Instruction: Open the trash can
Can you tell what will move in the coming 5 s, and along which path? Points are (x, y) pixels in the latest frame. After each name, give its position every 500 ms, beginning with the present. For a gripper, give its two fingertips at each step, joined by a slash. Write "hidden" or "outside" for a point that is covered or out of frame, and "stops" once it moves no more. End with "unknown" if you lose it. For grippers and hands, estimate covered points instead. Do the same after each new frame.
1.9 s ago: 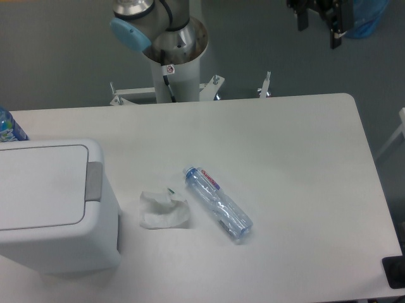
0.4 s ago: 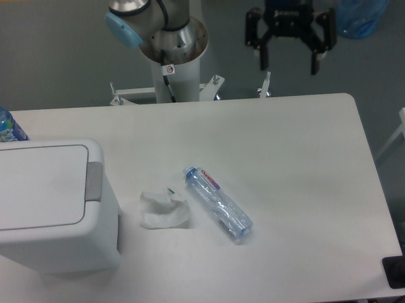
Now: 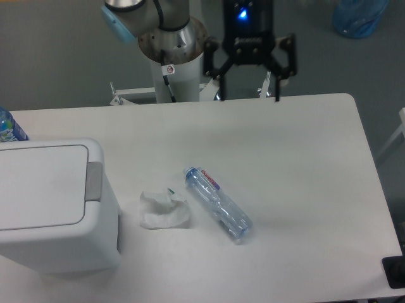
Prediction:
gripper: (280, 96)/(230, 96) (224, 140)/(174, 140) (194, 168)/(143, 168) (173, 184)/(122, 183) (159, 188)/(109, 185) (156, 190)/(106, 187) (151, 192)/(101, 188) (150, 192)/(101, 189) (151, 193)/(101, 189) (151, 193)/(102, 190) (149, 191)/(97, 187)

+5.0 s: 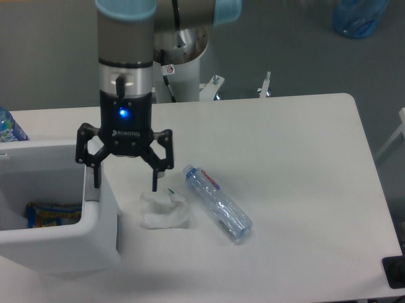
gripper: (149, 191)/(97, 187) (193, 180)/(137, 181) (227, 171)/(171, 173) (237, 169)/(182, 172) (236, 166)/(181, 169) (236, 166)/(181, 169) (240, 163)/(185, 166) (243, 162)/(187, 165) (243, 162)/(188, 166) (245, 162)/(189, 165) (247, 161)/(192, 165)

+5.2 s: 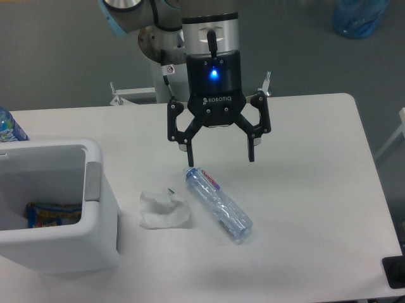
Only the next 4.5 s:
gripper: (249, 160)/(194, 165) (250, 160)/(195, 164) (256, 157)/(201, 162) (260, 154)/(206, 160) (259, 154)/(206, 157) (278, 143)/(227, 146) (281, 142)/(230, 146) (281, 142)/(230, 146) (289, 142)/(239, 146) (288, 140)/(238, 145)

